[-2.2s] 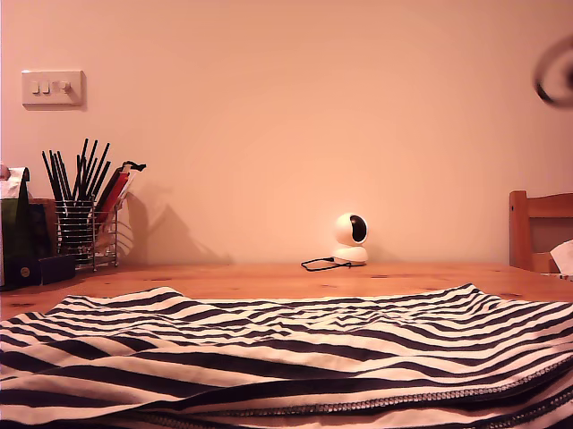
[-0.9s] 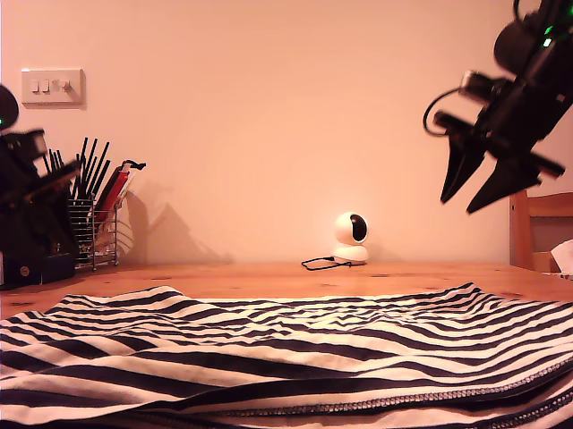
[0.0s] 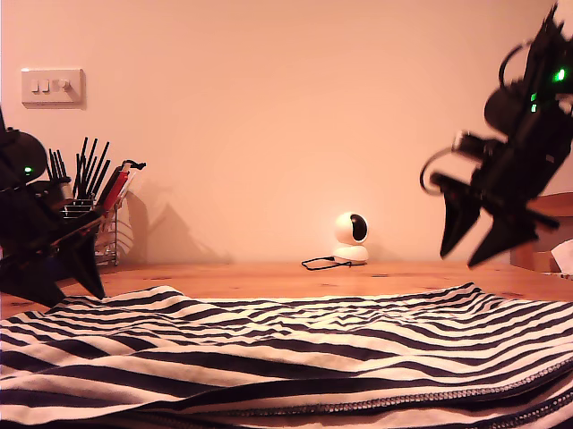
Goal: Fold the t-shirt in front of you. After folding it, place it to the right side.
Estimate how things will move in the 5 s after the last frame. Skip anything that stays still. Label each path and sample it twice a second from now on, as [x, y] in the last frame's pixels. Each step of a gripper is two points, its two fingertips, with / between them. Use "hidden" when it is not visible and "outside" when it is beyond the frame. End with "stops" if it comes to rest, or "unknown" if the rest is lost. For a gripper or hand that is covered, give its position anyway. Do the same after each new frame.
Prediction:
striped t-shirt: [286, 360] [286, 360] [286, 360] [286, 360] [286, 352] [286, 325] [287, 302] [289, 301] [290, 299] stops
robot's left gripper: [72, 311]/[100, 297] [81, 310]/[108, 297] [83, 310]/[110, 295] [92, 310]/[115, 298] [108, 297]/[109, 296] [129, 231]/[131, 231] [130, 207]/[131, 206] [122, 218]/[123, 218] [115, 216]/[116, 215] [115, 181]/[116, 181] [95, 211]/[97, 210]
robot's right gripper: [442, 255]/[467, 264] [456, 292]/[483, 301] [451, 296]/[478, 306] [431, 299]/[450, 307] [443, 304]/[445, 304] [422, 232]/[423, 233] [427, 232]/[428, 232] [436, 243]/[438, 244] [429, 212]/[431, 212] [433, 209]/[434, 209] [451, 210]/[453, 210]

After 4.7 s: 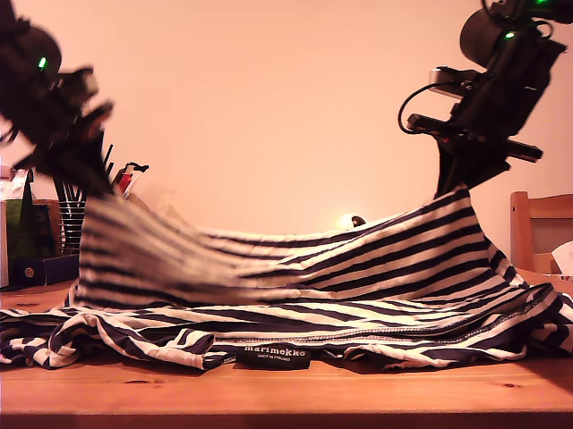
striped t-shirt: [292, 295] [290, 297] [287, 315] [286, 324] [286, 332] [286, 336] stops
robot's left gripper: [116, 198]/[118, 197] [82, 205]/[83, 204] [41, 271]/[42, 270] outside/[1, 285] outside outside outside [34, 276]/[55, 267] [118, 259]/[136, 249] [120, 260]/[138, 249] [124, 257]/[142, 246]
robot's right gripper: [439, 204]/[440, 204] [467, 204]/[469, 205] [516, 276]/[518, 276] [549, 298]/[552, 298] outside [557, 258]/outside [549, 251]/outside [533, 260]/outside [539, 302]/outside [553, 324]/outside [516, 324]/[562, 346]

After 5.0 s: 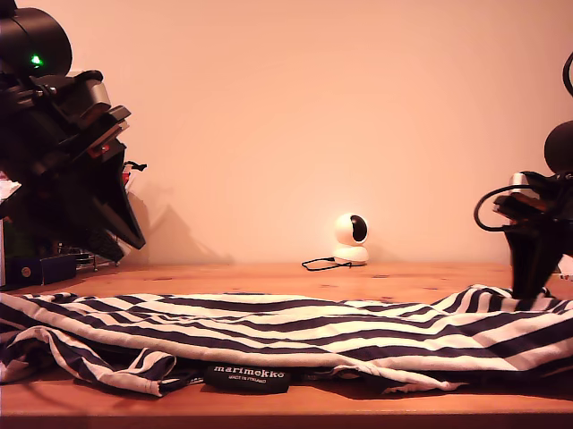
striped t-shirt: [286, 338] [286, 336] [270, 333] [238, 326] [196, 304] [152, 304] [109, 307] [103, 320] [107, 328] [107, 328] [113, 328]
robot's left gripper: [123, 257]/[141, 247] [147, 244]/[165, 233] [167, 250]/[184, 238] [137, 260]/[156, 249] [77, 166]/[96, 154] [43, 150]/[63, 139] [18, 111]/[38, 99] [13, 118]/[34, 106] [14, 118]/[34, 107] [35, 206]/[46, 200] [47, 199]/[51, 197]
robot's right gripper: [518, 324]/[564, 346] [467, 298]/[507, 332] [444, 293]/[450, 300] [361, 246]/[365, 252] [241, 163]/[244, 169] [148, 167]/[152, 173] [53, 195]/[57, 201] [18, 225]/[28, 238] [21, 201]/[41, 227] [127, 265]/[139, 275] [89, 284]/[90, 285]

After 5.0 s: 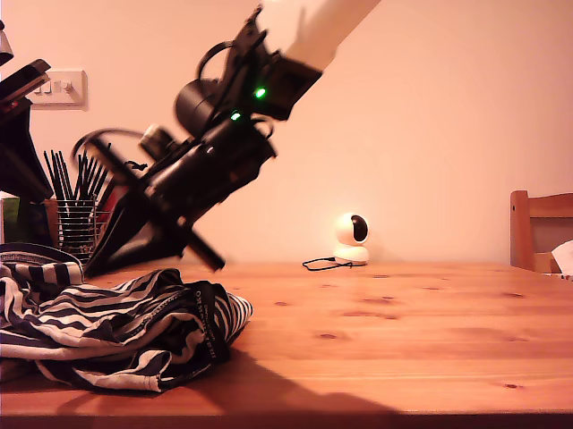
striped t-shirt: [107, 328] [173, 322] [238, 316] [295, 311] stops
robot's left gripper: [46, 199]/[51, 196] [49, 198]/[49, 197] [73, 188]/[73, 188] [79, 186]/[79, 186] [83, 180]/[84, 180] [93, 172]/[93, 171] [171, 219]/[171, 219] [240, 254]/[241, 253] [248, 261]/[249, 261] stops
robot's right gripper: [89, 277]/[90, 278] [144, 339]/[145, 339] [276, 324]/[277, 324] [325, 319]/[326, 319] [268, 141]/[268, 142] [250, 183]/[250, 183] [315, 198]/[315, 198] [401, 231]/[404, 232] [403, 258]/[433, 272] [401, 297]/[433, 314] [405, 310]/[418, 317]

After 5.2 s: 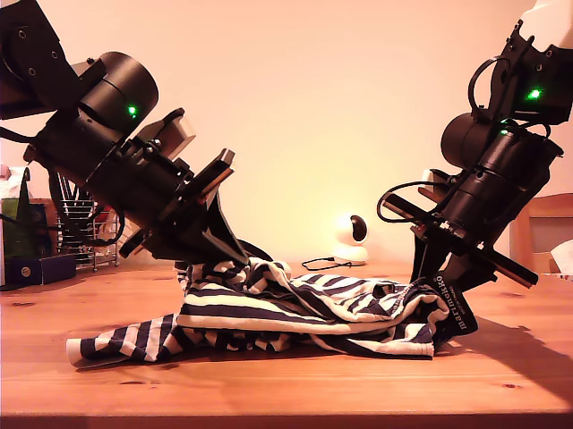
striped t-shirt: [294, 311] [331, 304] [331, 289] [294, 294] [256, 307] [227, 302] [215, 301] [215, 303] [213, 301] [190, 307] [191, 305]
robot's left gripper: [248, 262]/[248, 262] [247, 270]/[247, 270] [242, 222]/[242, 222] [236, 208]/[236, 208] [239, 204]/[239, 204] [237, 202]/[238, 202] [234, 203]/[235, 203] [237, 217]/[237, 217] [230, 225]/[230, 225] [192, 163]/[192, 163] [193, 174]/[193, 173]
robot's right gripper: [408, 311]/[414, 314] [453, 269]/[459, 271] [379, 209]/[385, 211] [313, 196]/[319, 198] [255, 257]/[261, 260] [233, 242]/[239, 246] [218, 234]/[224, 239] [226, 240]/[232, 244] [225, 233]/[230, 238] [199, 207]/[218, 227] [201, 208]/[222, 230]

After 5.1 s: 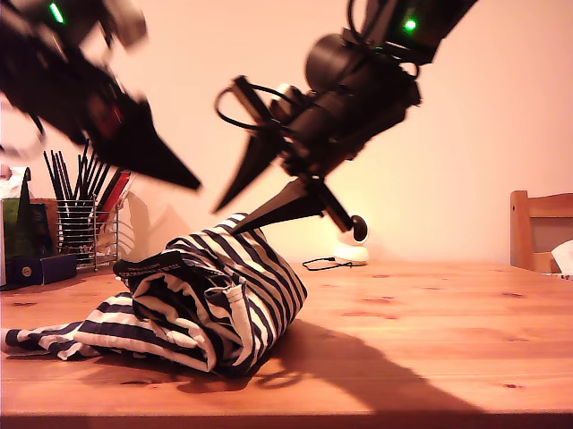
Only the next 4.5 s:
striped t-shirt: [192, 305] [182, 306] [167, 311] [188, 317] [207, 318] [212, 316] [226, 317] [307, 315] [488, 309] [526, 301]
robot's left gripper: [200, 182]/[200, 182] [204, 282]/[204, 282] [160, 308]/[160, 308] [246, 314]/[246, 314] [231, 244]/[231, 244] [193, 212]/[193, 212] [167, 225]/[167, 224] [160, 195]/[160, 195] [152, 195]/[152, 195] [154, 188]/[154, 188]
robot's right gripper: [213, 214]/[230, 233] [262, 228]/[263, 229] [253, 225]/[254, 226] [256, 229]/[257, 230] [260, 235]/[261, 236] [228, 227]/[229, 228] [220, 320]/[221, 320] [351, 317]/[352, 317] [534, 313]/[535, 313] [557, 294]/[557, 294]

